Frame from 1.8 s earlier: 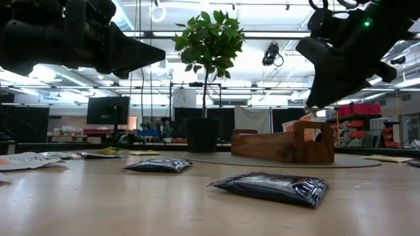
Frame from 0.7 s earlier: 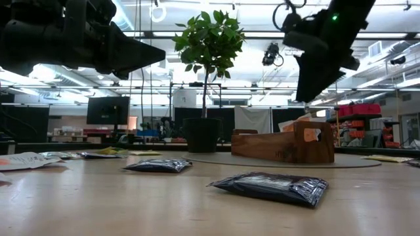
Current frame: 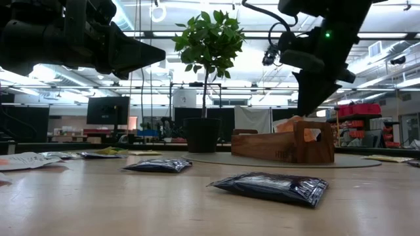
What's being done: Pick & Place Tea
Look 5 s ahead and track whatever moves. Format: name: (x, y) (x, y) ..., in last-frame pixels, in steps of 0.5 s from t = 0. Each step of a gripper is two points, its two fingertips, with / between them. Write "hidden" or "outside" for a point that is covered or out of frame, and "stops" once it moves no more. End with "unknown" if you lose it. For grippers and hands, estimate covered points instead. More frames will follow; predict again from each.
white and orange tea packet: (295, 130) (291, 127) (303, 127) (305, 130) (306, 133) stops
robot's left gripper: (166, 56)/(166, 55) (166, 56)/(166, 55) (166, 56)/(166, 55) (166, 56)/(166, 55) (166, 56)/(166, 55) (166, 58)/(166, 56) (165, 68)/(164, 66) (163, 68)/(162, 67) (156, 77)/(155, 76) (129, 63)/(128, 61) (107, 86)/(106, 84)
robot's right gripper: (300, 114)/(304, 114) (301, 111)/(301, 111) (316, 108)/(316, 108) (315, 113)/(315, 113) (316, 116)/(316, 116) (314, 112)/(324, 110) (302, 91)/(306, 90) (285, 34)/(282, 38) (306, 7)/(305, 8) (346, 18)/(345, 19) (354, 40)/(349, 43)

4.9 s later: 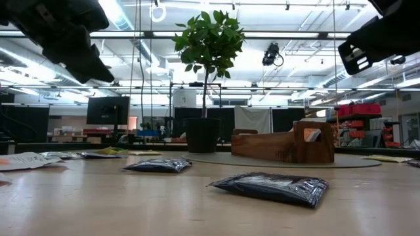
white and orange tea packet: (22, 161) (22, 161) (22, 161) (22, 161) (29, 160) (37, 159) (80, 135) (148, 96) (177, 80) (197, 83) (205, 77)
robot's left gripper: (112, 80)/(111, 78) (95, 125)/(89, 121) (52, 150)/(43, 145) (49, 150)/(42, 145) (38, 165)/(29, 161) (45, 166)/(44, 166) (97, 141)/(97, 141) (161, 90)/(161, 90) (177, 76)/(177, 76) (198, 83)/(198, 83) (205, 72)/(205, 72)
robot's right gripper: (352, 39)/(349, 41) (361, 45)/(345, 55) (363, 44)/(344, 56) (363, 44)/(344, 56) (363, 46)/(344, 58) (359, 49)/(342, 61) (336, 51)/(326, 63) (313, 45)/(307, 59) (263, 50)/(265, 60) (225, 45)/(230, 54) (222, 54)/(228, 62)

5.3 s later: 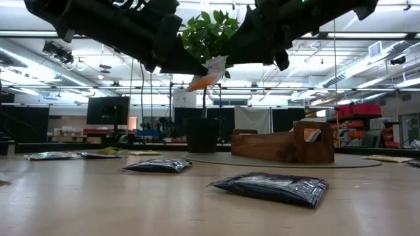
white and orange tea packet: (209, 73) (211, 77) (255, 90) (282, 104) (287, 118) (291, 122) (292, 121) (294, 123) (296, 126) (297, 127) (297, 130)
robot's left gripper: (206, 72)/(206, 72) (208, 71)/(208, 71) (194, 83)/(196, 83) (191, 83)/(192, 83) (192, 83)/(192, 84) (192, 83)/(193, 83) (192, 82)/(193, 83) (192, 82)/(193, 83) (192, 82)/(193, 83) (192, 83)/(193, 83) (195, 84)/(196, 85)
robot's right gripper: (222, 53)/(228, 61) (224, 62)/(225, 63) (261, 77)/(262, 77) (294, 79)/(294, 79) (296, 101)/(296, 101) (308, 104)/(308, 104) (308, 104)/(308, 104) (303, 105)/(303, 105) (301, 109)/(304, 109) (298, 104)/(307, 106) (288, 105)/(295, 110)

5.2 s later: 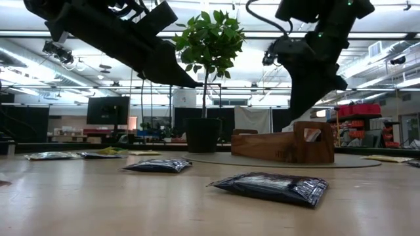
robot's left gripper: (195, 85)/(196, 85) (195, 85)/(196, 85) (195, 85)/(196, 85) (195, 86)/(196, 86) (194, 87)/(195, 87) (199, 86)/(200, 86) (182, 70)/(182, 69) (90, 71)/(86, 69) (65, 81)/(61, 78) (15, 131)/outside (0, 161)/outside
robot's right gripper: (293, 110)/(300, 114) (297, 113)/(303, 116) (301, 114)/(302, 114) (305, 111)/(305, 111) (300, 117)/(303, 117) (300, 88)/(305, 90) (322, 31)/(318, 37) outside outside (368, 11)/(361, 17) (368, 12)/(361, 17)

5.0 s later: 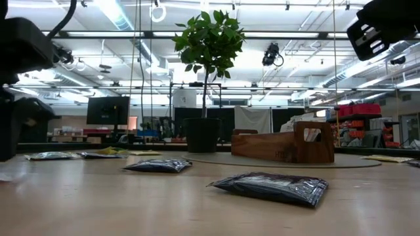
white and orange tea packet: (1, 178) (1, 177) hidden (1, 176) (11, 173) (45, 160) (115, 125) (176, 96) (187, 87) (193, 81) (198, 81)
robot's left gripper: (0, 161)/outside outside (13, 154)/outside outside (8, 187)/outside (29, 172)/(28, 173) (136, 107)/(135, 107) (187, 83)/(186, 84) (193, 73)/(193, 73) (199, 64)/(199, 64) (201, 64)/(200, 66)
robot's right gripper: (368, 12)/(361, 17) (367, 11)/(361, 16) (364, 14)/(358, 19) (364, 16)/(358, 21) (358, 18)/(353, 23) (341, 18)/(337, 23) (304, 27)/(300, 35) (234, 28)/(237, 50) (211, 54)/(219, 71) (211, 54)/(217, 72) (214, 62)/(214, 64)

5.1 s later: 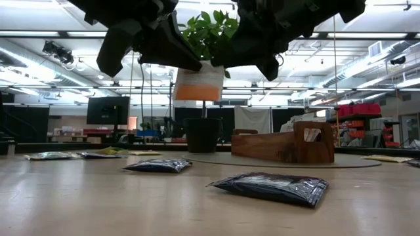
white and orange tea packet: (199, 81) (228, 84) (269, 77) (288, 97) (291, 120) (294, 127) (296, 128) stops
robot's left gripper: (201, 64)/(200, 67) (191, 68)/(189, 69) (161, 49)/(160, 48) (152, 49)/(150, 48) (154, 51)/(152, 50) stops
robot's right gripper: (215, 64)/(215, 65) (236, 71)/(236, 71) (289, 56)/(289, 56) (300, 78)/(300, 78) (302, 104)/(302, 104) (305, 107)/(305, 107) (303, 115)/(307, 116) (294, 86)/(306, 92) (291, 107)/(300, 111) (295, 111)/(296, 111) (303, 109)/(303, 109)

